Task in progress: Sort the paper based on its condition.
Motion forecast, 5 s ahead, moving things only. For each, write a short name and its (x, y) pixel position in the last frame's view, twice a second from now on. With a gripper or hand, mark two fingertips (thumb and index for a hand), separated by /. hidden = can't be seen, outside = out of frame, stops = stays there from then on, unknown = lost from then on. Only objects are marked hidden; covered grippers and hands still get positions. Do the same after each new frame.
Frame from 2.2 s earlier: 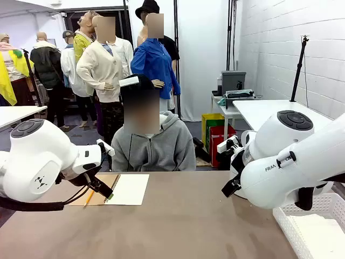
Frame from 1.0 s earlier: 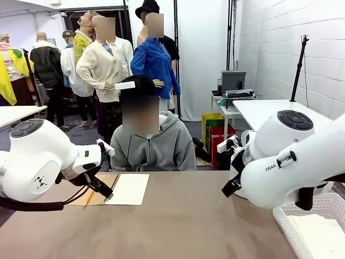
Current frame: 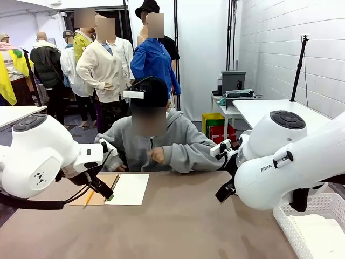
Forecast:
yellow pencil: (91, 195) (91, 195) (94, 188) (107, 177) (119, 176) stops
hand on the left: (126, 167)/(124, 171) outside outside (111, 177)/(107, 181) (125, 178)/(122, 181) (124, 179)/(121, 183) (124, 178)/(122, 182) (124, 177)/(122, 181) (124, 176)/(122, 180) (124, 178)/(122, 181) (124, 179)/(121, 183)
hand on the right: (151, 152)/(147, 154) (145, 140)/(141, 143) (145, 154)/(142, 157) (145, 172)/(142, 177) (144, 174)/(140, 181) stops
bystander's hand: outside outside outside (19, 160)/(18, 163) outside (34, 181)/(35, 188) (35, 182)/(35, 189) (36, 182)/(35, 189) (36, 183)/(36, 190) (38, 182)/(37, 189) (40, 181)/(39, 187)
robot's left gripper: (113, 200)/(97, 188) (119, 195)/(103, 185) (114, 176)/(99, 166) (108, 162)/(95, 151) (107, 158)/(93, 147) (101, 144)/(87, 132) (79, 130)/(68, 118) (78, 115)/(65, 104) (79, 115)/(66, 104) (79, 115)/(66, 104) (76, 114)/(63, 104)
robot's right gripper: (239, 188)/(221, 201) (226, 193)/(207, 204) (217, 175)/(198, 184) (212, 160)/(193, 169) (212, 157)/(193, 166) (205, 147)/(184, 153) (198, 122)/(175, 124) (203, 116)/(180, 119) stops

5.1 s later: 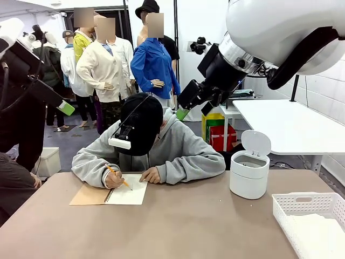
yellow pencil: (119, 177) (119, 176) (118, 177) (118, 176) (118, 176) (118, 177) (118, 178) (115, 179) (103, 184) (96, 187) (98, 188)
hand on the left: (124, 180)/(121, 183) (124, 179)/(122, 182) (124, 179)/(121, 182) (124, 178)/(122, 182) (124, 178)/(122, 181) (124, 179)/(121, 183) (123, 180)/(121, 184) (121, 182)/(118, 186) (109, 189)/(104, 197) (104, 192)/(97, 202) (107, 190)/(101, 200)
hand on the right: (144, 174)/(140, 181) (144, 174)/(140, 181) (144, 174)/(140, 181) (144, 174)/(140, 181) (144, 174)/(140, 181) (144, 174)/(140, 182) (144, 174)/(140, 182) (142, 176)/(138, 185) (131, 185)/(129, 199) (125, 190)/(124, 207) (126, 189)/(123, 203)
robot's right gripper: (202, 115)/(179, 118) (202, 108)/(177, 109) (200, 105)/(176, 107) stops

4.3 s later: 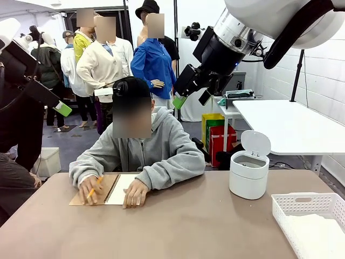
yellow pencil: (95, 187) (97, 187) (100, 188) stops
hand on the left: (102, 193)/(96, 203) (106, 191)/(100, 201) (109, 190)/(104, 199) (112, 188)/(107, 198) stops
hand on the right: (125, 190)/(124, 208) (126, 190)/(124, 205) (127, 189)/(123, 202) (128, 188)/(123, 199) (130, 190)/(125, 200) (132, 191)/(127, 201) (134, 192)/(128, 202) (133, 190)/(128, 200) (133, 188)/(128, 196) (132, 189)/(128, 198) (133, 189)/(130, 195)
bystander's hand: (40, 181)/(39, 188) (42, 180)/(40, 187) (43, 179)/(41, 186) (44, 179)/(42, 185) outside outside outside outside outside (43, 135)/(40, 145) outside

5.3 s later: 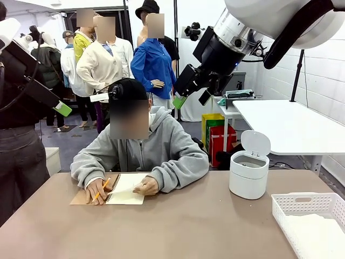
white notebook sheet: (130, 183) (133, 180) (137, 175) (141, 176) (144, 178) (146, 178) (138, 164) (134, 152) (154, 155) (180, 162) (182, 158)
yellow pencil: (101, 190) (101, 190) (102, 190) (102, 190) (102, 190) (102, 190) (116, 167) (118, 159) (107, 167) (93, 179) (95, 179)
hand on the left: (112, 189)/(106, 199) (113, 189)/(106, 199) (113, 189)/(106, 200) (113, 189)/(106, 200) (113, 189)/(106, 200) (113, 189)/(106, 199) (124, 166)/(125, 171) (123, 154)/(129, 158) (112, 164)/(116, 170) (100, 178)/(101, 187) (101, 177)/(101, 187)
hand on the right: (134, 189)/(133, 192) (139, 185)/(143, 184) (146, 176)/(144, 180) (149, 176)/(150, 179) (152, 175)/(155, 178) (153, 175)/(156, 178) (150, 164)/(145, 168) (151, 157)/(141, 163) (165, 158)/(157, 165) (182, 161)/(177, 168) (183, 160)/(177, 167)

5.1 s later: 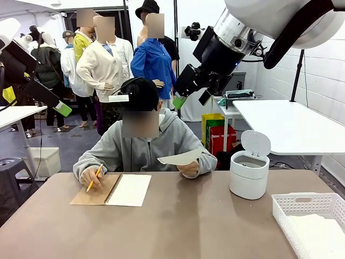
robot's right gripper: (200, 104)/(176, 106) (200, 104)/(176, 106) (200, 104)/(176, 106) (207, 122)/(181, 114) (215, 148)/(191, 130) (214, 147)/(190, 130) (209, 165)/(191, 145) (197, 167)/(183, 146) (191, 165)/(182, 151) (185, 160)/(183, 156) (184, 159)/(184, 159)

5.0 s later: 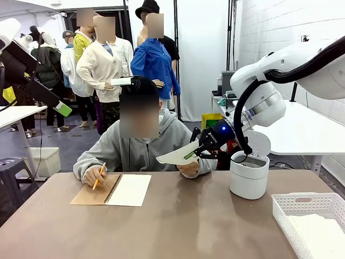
white notebook sheet: (180, 154) (180, 153) (194, 138) (228, 141) (279, 151) (288, 154) (305, 169) (315, 181) (323, 190) (325, 206) (319, 220)
yellow pencil: (99, 176) (99, 176) (99, 176) (99, 176) (98, 175) (99, 174) (99, 174) (102, 172) (105, 170) (110, 170) (111, 172)
hand on the left: (105, 174)/(105, 184) (105, 174)/(105, 184) (105, 174)/(105, 184) (105, 174)/(105, 184) (103, 173)/(104, 184) (103, 173)/(103, 183) (103, 173)/(103, 182) (106, 173)/(106, 180) (109, 172)/(110, 178) (115, 172)/(116, 178) (116, 174)/(117, 179)
hand on the right: (183, 160)/(177, 167) (183, 162)/(178, 167) (182, 162)/(177, 165) (173, 166)/(172, 171) (157, 174)/(154, 178) (150, 179)/(147, 187) (148, 181)/(146, 189) (148, 181)/(145, 189) stops
bystander's hand: outside outside outside outside (47, 141)/(44, 146) (31, 150)/(28, 155) outside outside outside outside outside
robot's right gripper: (184, 159)/(184, 159) (182, 151)/(182, 151) (191, 134)/(191, 134) (222, 133)/(222, 133) (276, 143)/(276, 143) (281, 145)/(281, 145) (297, 155)/(297, 155) (334, 196)/(334, 196) (330, 193)/(329, 193) (326, 200)/(325, 200) (317, 218)/(317, 218)

